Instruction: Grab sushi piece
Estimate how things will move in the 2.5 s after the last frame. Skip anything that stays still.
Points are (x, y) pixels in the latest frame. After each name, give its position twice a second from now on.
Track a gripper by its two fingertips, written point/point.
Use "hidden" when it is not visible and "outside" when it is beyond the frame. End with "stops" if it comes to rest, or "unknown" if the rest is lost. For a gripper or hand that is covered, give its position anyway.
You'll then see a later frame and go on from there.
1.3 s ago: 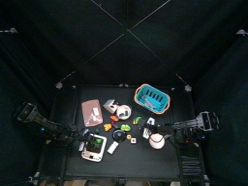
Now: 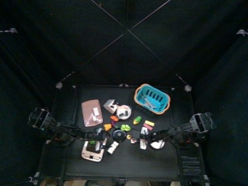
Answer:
robot's left gripper: (113, 137)/(111, 147) (114, 137)/(114, 146) (124, 134)/(124, 143) (130, 136)/(130, 145) (133, 135)/(133, 144) (134, 136)/(134, 144)
robot's right gripper: (135, 144)/(135, 136) (134, 144)/(134, 136) (138, 140)/(139, 132) (144, 136)/(145, 128) (145, 135)/(147, 127) (145, 134)/(147, 127)

